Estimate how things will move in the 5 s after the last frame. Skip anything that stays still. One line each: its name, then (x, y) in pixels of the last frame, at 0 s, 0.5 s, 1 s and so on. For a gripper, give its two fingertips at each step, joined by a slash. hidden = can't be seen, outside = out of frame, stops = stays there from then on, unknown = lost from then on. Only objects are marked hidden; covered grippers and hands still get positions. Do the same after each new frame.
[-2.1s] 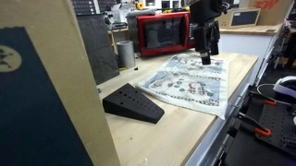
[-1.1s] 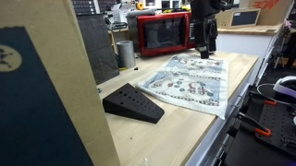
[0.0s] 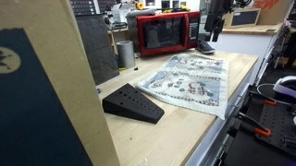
gripper: (214, 42)/(207, 41) (219, 46)/(212, 43) (218, 46)/(211, 43) (223, 45)/(216, 41) (225, 52)/(217, 49) (228, 58)/(219, 55) (230, 58)/(221, 55) (227, 59)/(218, 56) (224, 63)/(216, 60) (223, 61)/(220, 59) (222, 56)/(222, 56)

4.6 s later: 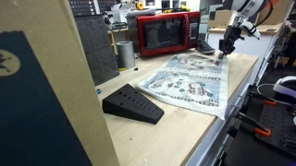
snowman-patterned towel: (191, 82) (191, 82) (191, 81) (190, 82) (190, 84) (189, 86) (189, 87) (189, 87) (190, 89) (191, 92) (191, 93)
gripper: (223, 60)/(221, 58) (222, 56)/(222, 56) (217, 54)/(217, 54) (209, 57)/(209, 57) (203, 64)/(203, 64) (203, 73)/(203, 73) (203, 75)/(203, 75) (203, 76)/(203, 76) (203, 86)/(204, 87) (221, 109)/(222, 109) (229, 109)/(242, 112)

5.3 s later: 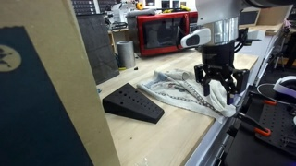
gripper: (207, 95)/(228, 103) (185, 75)/(199, 85) (178, 73)/(185, 83) (178, 68)/(183, 80) (180, 65)/(185, 78) (177, 67)/(181, 78) (176, 72)/(177, 75) (174, 70)/(174, 71) (163, 67)/(163, 68) (149, 73)/(149, 74) (138, 68)/(138, 74)

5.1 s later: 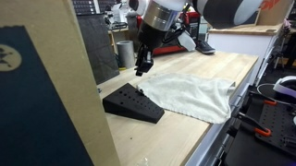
snowman-patterned towel: (191, 95) (191, 95) (191, 95) (191, 95) (191, 95) (191, 95) (191, 95) (191, 95) (191, 95) (190, 90) (191, 83)
gripper: (138, 66)/(138, 75) (145, 61)/(143, 73) (157, 64)/(153, 70) (165, 61)/(160, 65) (169, 67)/(163, 69) (170, 68)/(164, 68) (166, 75)/(160, 74) (161, 77)/(159, 77) (162, 74)/(162, 74) (168, 63)/(168, 63) (177, 54)/(176, 54)

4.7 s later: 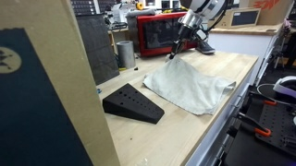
snowman-patterned towel: (190, 86) (191, 80) (194, 75) (195, 74) (195, 75) (195, 75) (196, 77) (197, 81) (199, 81) (202, 81) (206, 80)
gripper: (172, 59)/(172, 59) (181, 51)/(181, 52) (190, 50)/(189, 50) (194, 51)/(193, 51) (192, 50)/(192, 51) (191, 53)/(191, 54) (191, 57)/(192, 58) (198, 68)/(200, 69) (213, 72)/(215, 73) (219, 63)/(221, 64) (235, 61)/(237, 61)

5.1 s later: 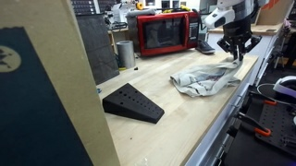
snowman-patterned towel: (207, 80) (207, 82) (207, 82) (207, 82) (207, 82) (207, 82) (207, 82) (208, 83) (208, 84) (209, 85) (210, 87)
gripper: (236, 60)/(240, 60) (225, 58)/(242, 59) (212, 60)/(231, 65) (200, 71)/(213, 76) (189, 73)/(197, 78) (186, 83)/(190, 85) (186, 85)/(187, 85) (185, 86)/(186, 87) (197, 92)/(201, 94) (187, 79)/(202, 87) (187, 63)/(198, 71)

